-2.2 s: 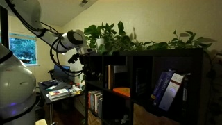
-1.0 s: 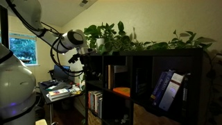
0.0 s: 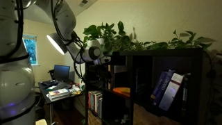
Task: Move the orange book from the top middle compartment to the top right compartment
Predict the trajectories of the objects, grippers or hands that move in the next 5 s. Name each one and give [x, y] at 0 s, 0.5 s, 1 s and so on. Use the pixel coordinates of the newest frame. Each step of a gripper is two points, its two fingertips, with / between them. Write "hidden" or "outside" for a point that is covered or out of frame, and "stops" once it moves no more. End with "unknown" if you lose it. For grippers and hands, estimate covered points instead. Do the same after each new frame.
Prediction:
black robot gripper: [102, 85]/[109, 84] [103, 86]/[110, 85] [107, 89]/[114, 89] [114, 88]/[120, 89] [118, 88]/[124, 89] [118, 89]/[125, 90] [117, 90]/[124, 91] [116, 91]/[123, 92] stops

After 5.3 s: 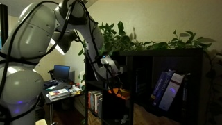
black robot gripper: [115, 89]/[122, 90] [108, 89]/[114, 90] [101, 89]/[107, 89] [100, 86]/[106, 86] [100, 83]/[106, 83] [102, 81]/[108, 80] [103, 84]/[107, 79] [105, 88]/[109, 80] [106, 88]/[109, 81] [108, 91]/[111, 83] [109, 92]/[112, 85]

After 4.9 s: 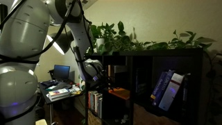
orange book: [121, 93] [121, 93] [121, 93] [121, 92] [119, 92] [116, 92] [108, 93] [105, 90] [104, 90] [105, 89] [111, 86]
black robot gripper: [109, 92]/[112, 85] [111, 93]/[114, 85] [112, 91]/[114, 86] [113, 90]/[114, 87] [111, 88]/[113, 86] [109, 86]/[111, 84] [107, 83]/[109, 82] [106, 81]/[108, 81] [106, 80]/[108, 80] [107, 79]/[109, 79] [113, 75]/[115, 76]

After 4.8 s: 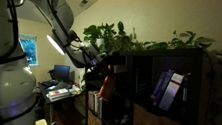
orange book: [107, 88] [117, 84] [125, 85] [131, 84] [139, 85] [146, 88] [149, 89] [150, 89] stops
black robot gripper: [109, 78]/[111, 78] [119, 72]/[121, 73] [127, 73]/[129, 74] [131, 74]/[133, 75] [138, 75]/[140, 76] [146, 79]/[148, 81] [147, 78]/[151, 80] [145, 74]/[153, 75] [139, 70]/[147, 71] [129, 71]/[137, 73] [123, 74]/[131, 77]

